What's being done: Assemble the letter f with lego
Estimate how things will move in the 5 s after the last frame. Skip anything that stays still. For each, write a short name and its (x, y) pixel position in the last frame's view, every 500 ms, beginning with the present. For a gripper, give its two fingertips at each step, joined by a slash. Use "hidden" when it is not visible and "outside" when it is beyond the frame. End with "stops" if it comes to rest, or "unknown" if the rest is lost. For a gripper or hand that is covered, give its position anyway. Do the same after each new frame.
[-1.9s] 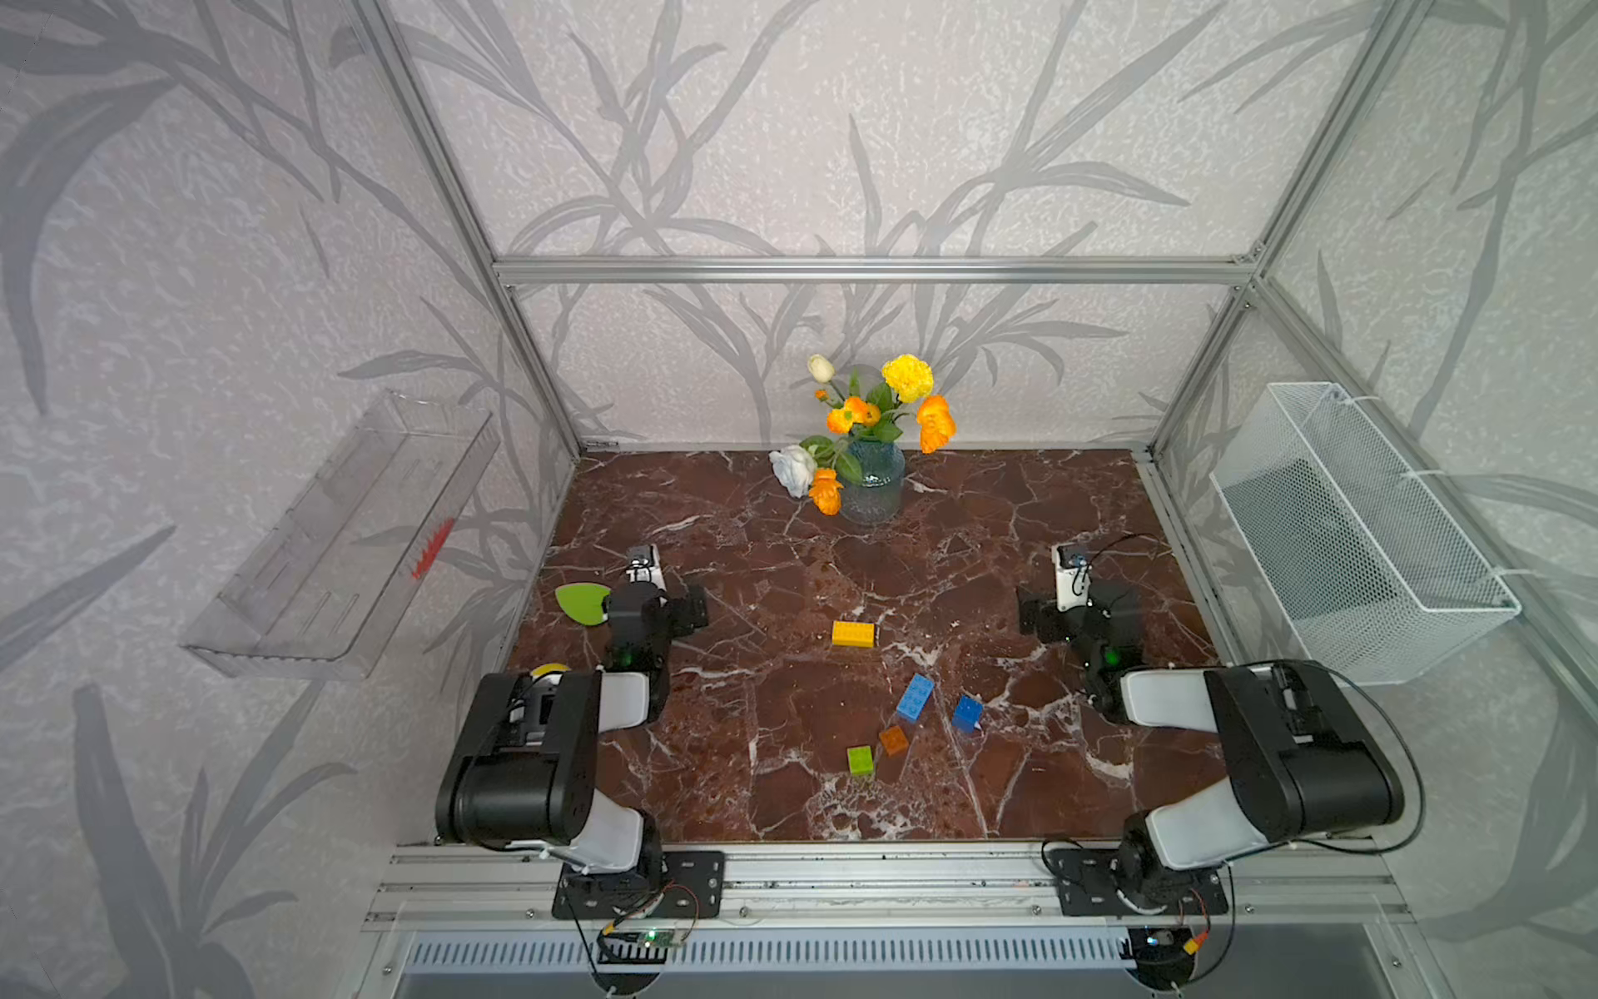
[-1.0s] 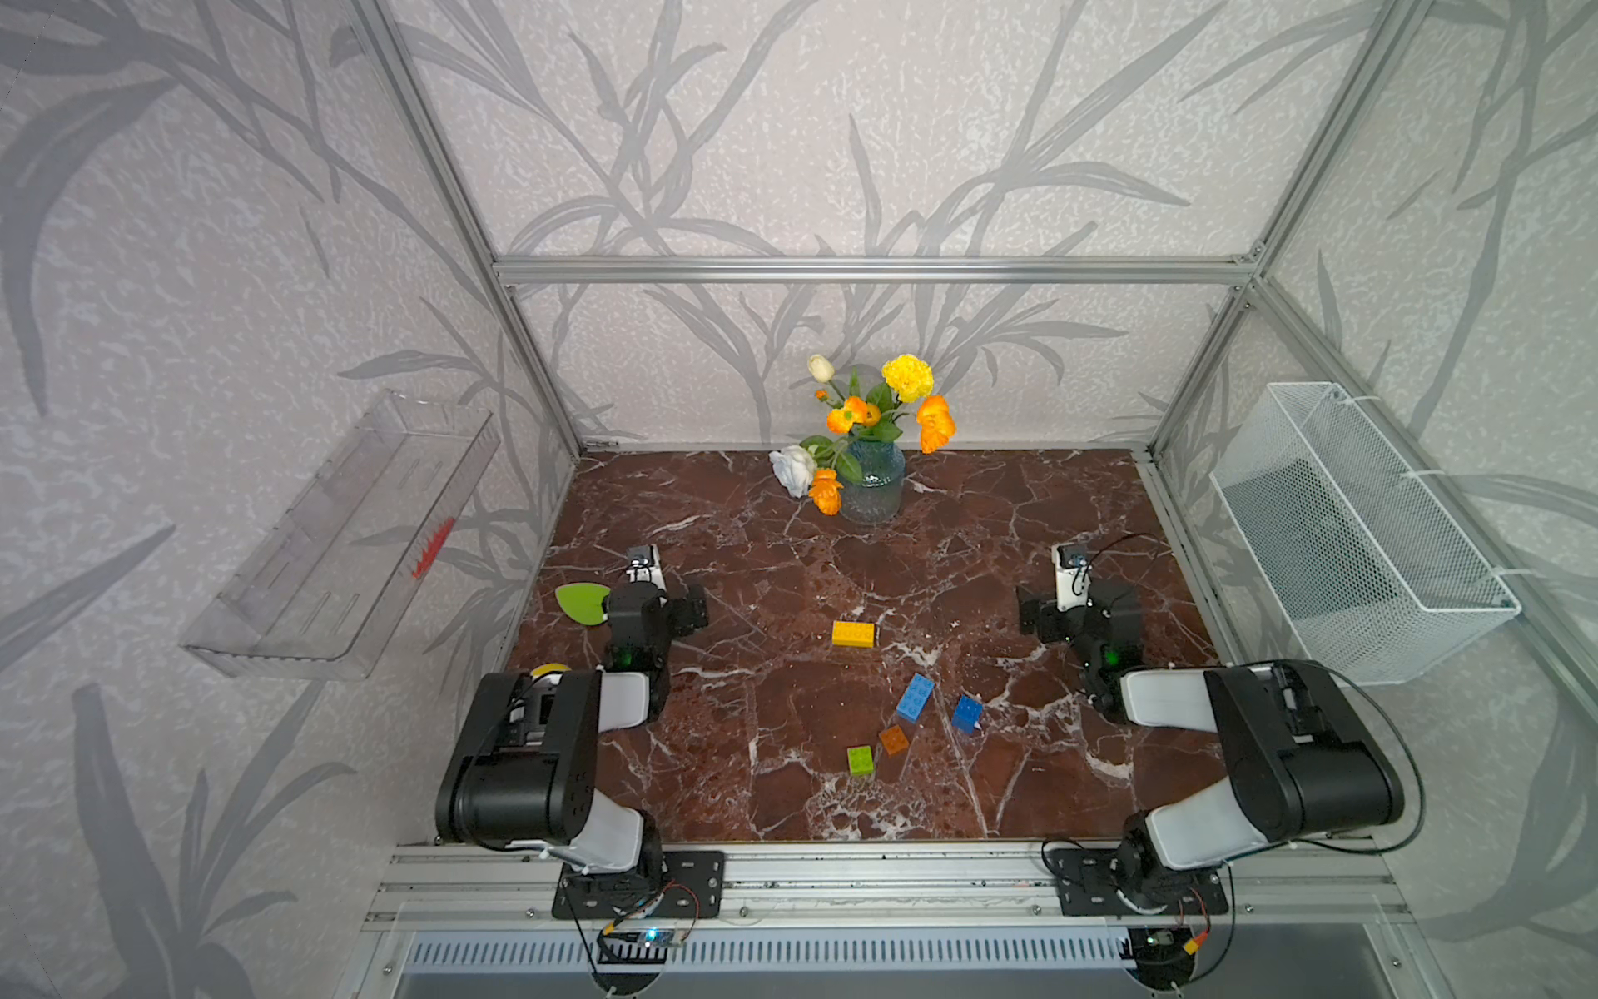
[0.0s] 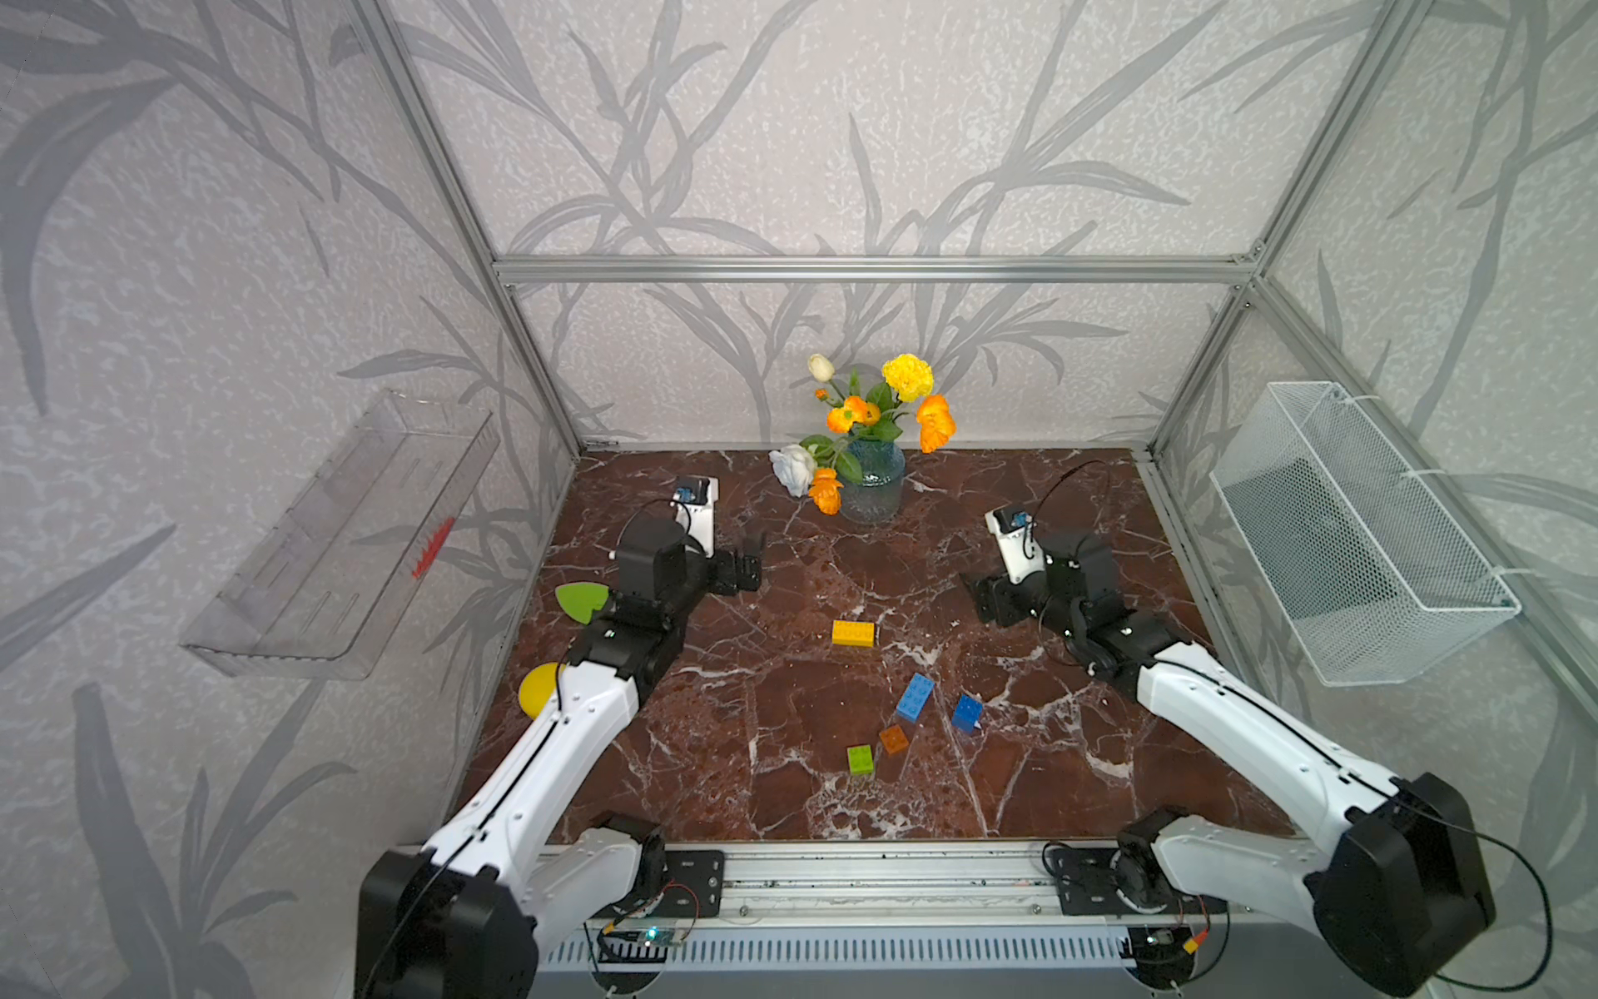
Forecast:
small dark blue lego brick: (966, 714) (966, 714) (966, 714) hidden hidden hidden hidden (930, 632) (900, 626) stops
left gripper: (759, 539)/(747, 552) (789, 617)/(759, 629) (807, 619)/(776, 632) (807, 619)/(776, 632) (807, 619)/(776, 632) (807, 619)/(776, 632) (805, 618)/(774, 631) (793, 614)/(764, 627) stops
right gripper: (966, 577)/(984, 572) (956, 694)/(976, 687) (956, 722)/(979, 712) (955, 720)/(979, 710) (955, 718)/(978, 708) (958, 712)/(978, 702) (951, 678)/(971, 668) (921, 637)/(940, 626) (893, 631)/(910, 618) stops

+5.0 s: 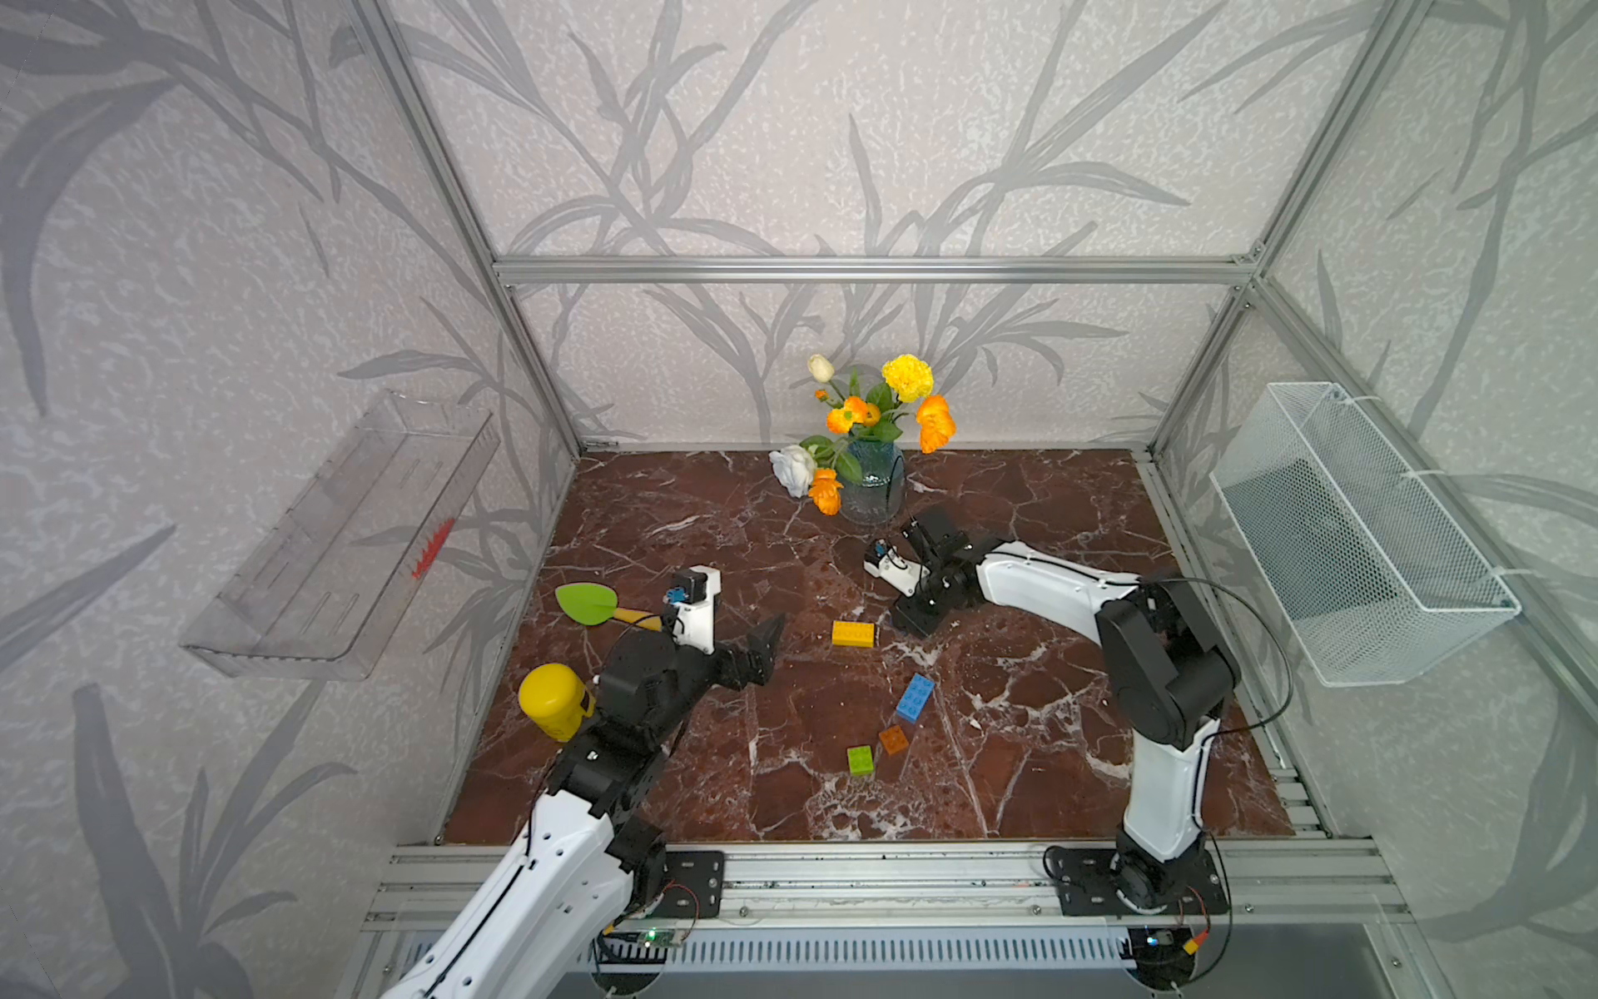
long yellow lego brick: (851, 634) (851, 634) (851, 634) (851, 634) (850, 634) (855, 632) (884, 596) (899, 597) stops
right gripper: (889, 627)/(911, 612) (879, 619)/(899, 602) (858, 636)/(875, 614) (845, 644)/(861, 621) (843, 643)/(859, 624) (850, 640)/(865, 622) (881, 605)/(896, 588) (895, 605)/(910, 587) stops

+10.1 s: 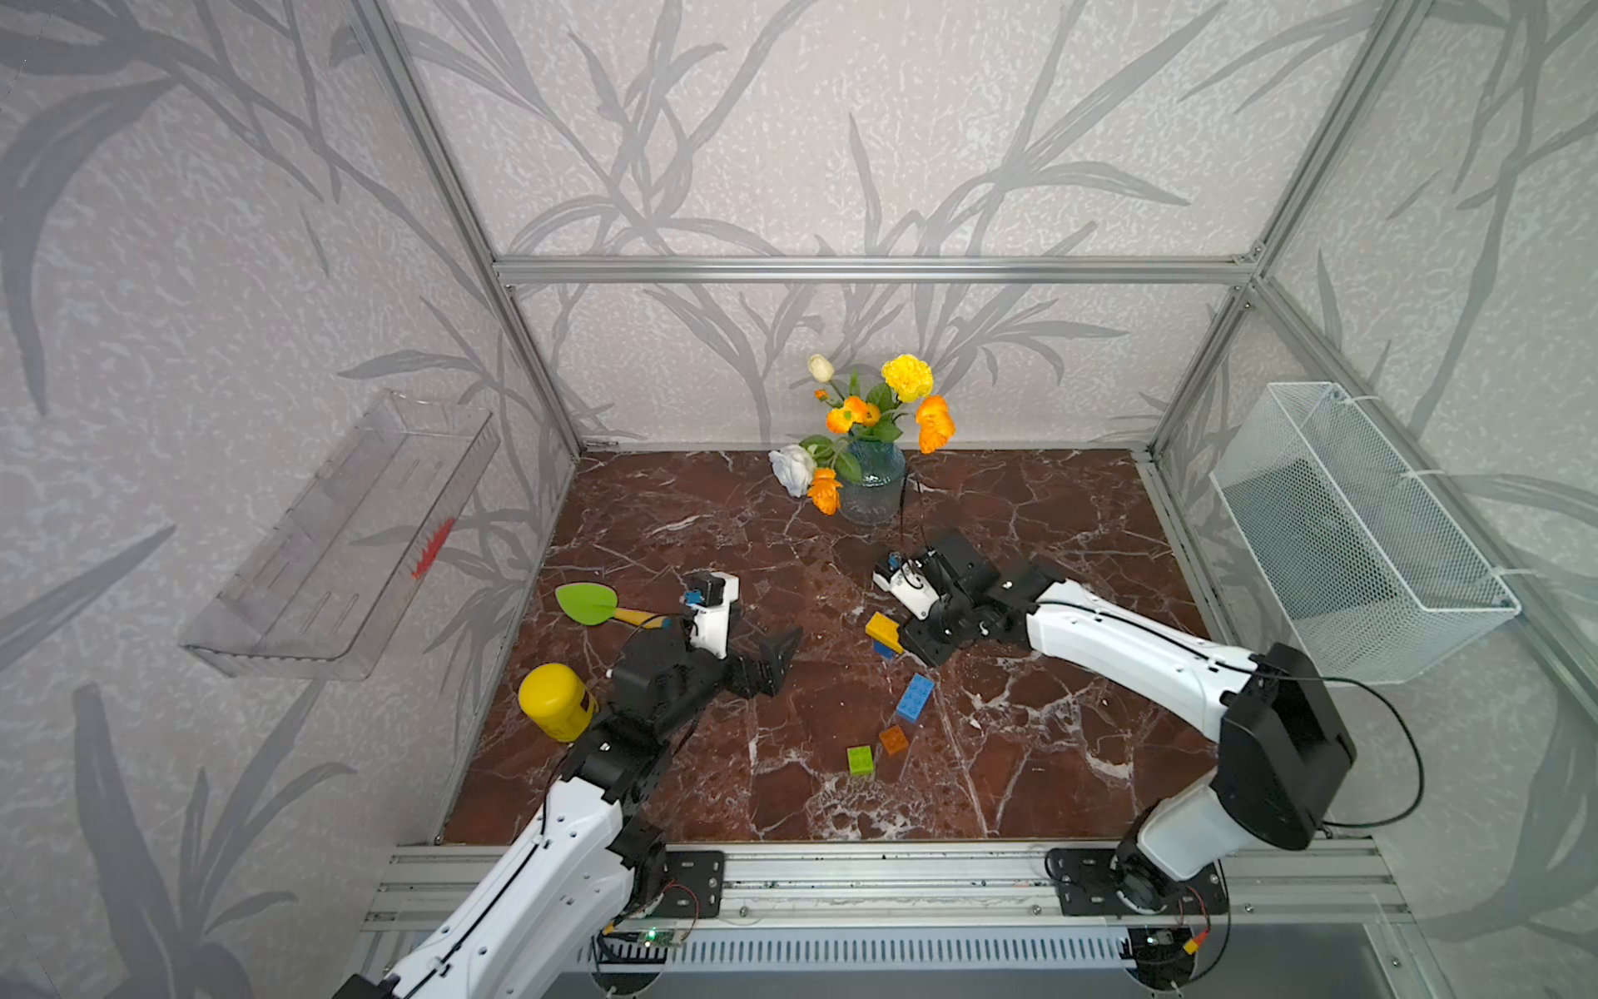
left gripper: (804, 629)/(774, 639) (811, 639)/(782, 647) (810, 639)/(781, 648) (809, 639)/(779, 649) (809, 639)/(779, 649) (819, 648)/(790, 656) (838, 675)/(811, 680) (834, 716)/(807, 721) stops
right gripper: (901, 647)/(921, 627) (901, 705)/(922, 688) (887, 743)/(909, 724) (884, 751)/(905, 732) (883, 748)/(902, 732) (889, 717)/(906, 702) (901, 650)/(918, 635) (887, 622)/(904, 607) stops

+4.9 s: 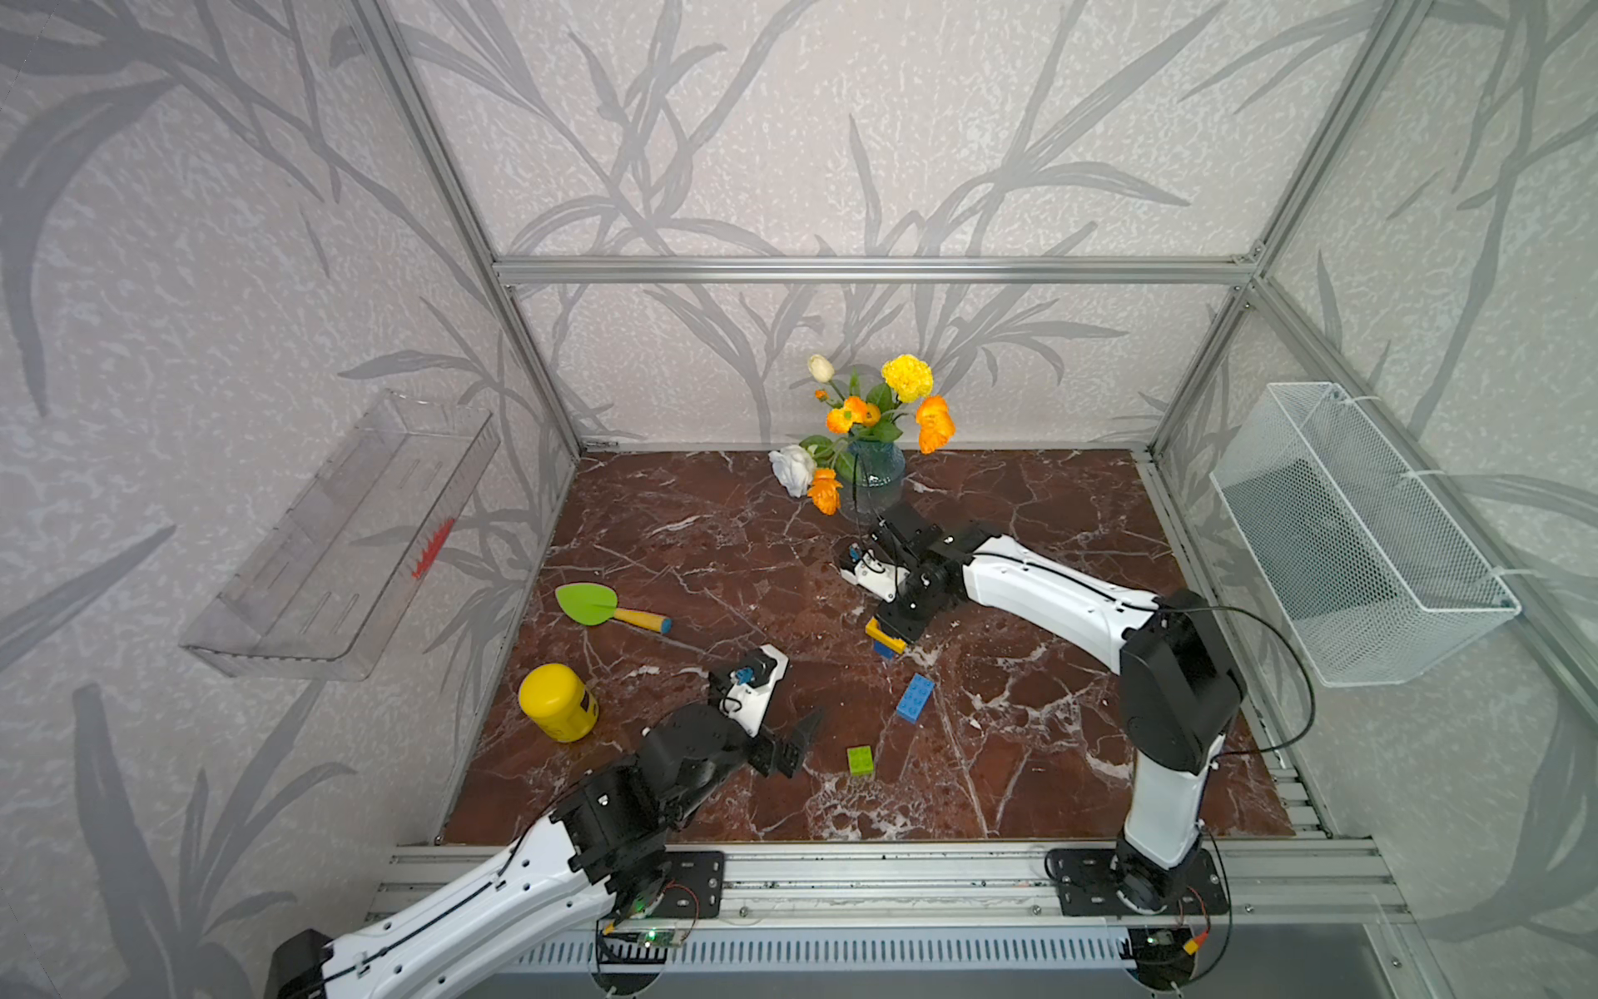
right gripper: (879, 627)/(896, 612) (879, 629)/(896, 614) (877, 628)/(895, 613) (875, 627)/(893, 612) (872, 627)/(889, 612) (879, 633)/(897, 618) (886, 637)/(904, 622) (874, 629)/(891, 614) (870, 627)/(889, 610) (879, 625)/(901, 605) (869, 702)/(892, 686)

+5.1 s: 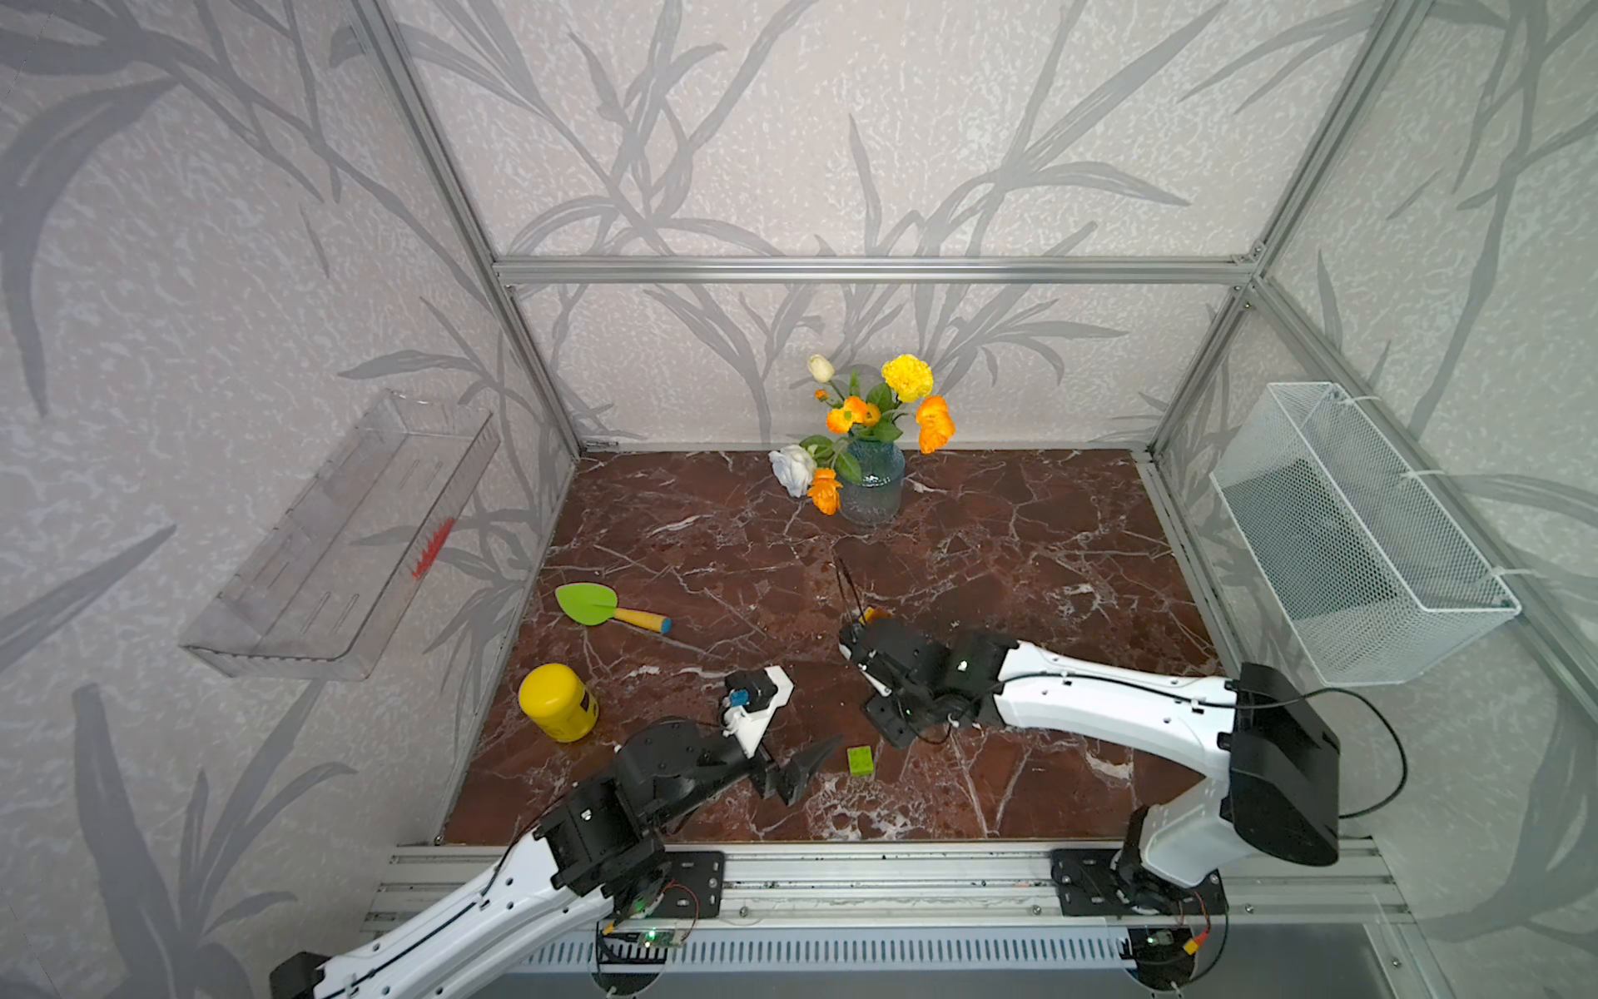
left gripper: (836, 734)/(809, 742) (831, 740)/(802, 747) (831, 741)/(802, 749) (831, 742)/(802, 749) (831, 742)/(802, 749) (831, 742)/(802, 749) (831, 742)/(802, 749) (834, 739)/(804, 747) (836, 729)/(811, 732) (819, 704)/(796, 712) (822, 702)/(799, 709)
right gripper: (866, 722)/(889, 707) (857, 758)/(882, 743) (850, 767)/(875, 752) (849, 769)/(871, 754) (851, 769)/(871, 754) (851, 769)/(871, 754) (856, 767)/(876, 752) (884, 687)/(901, 672) (869, 619)/(886, 604) stops

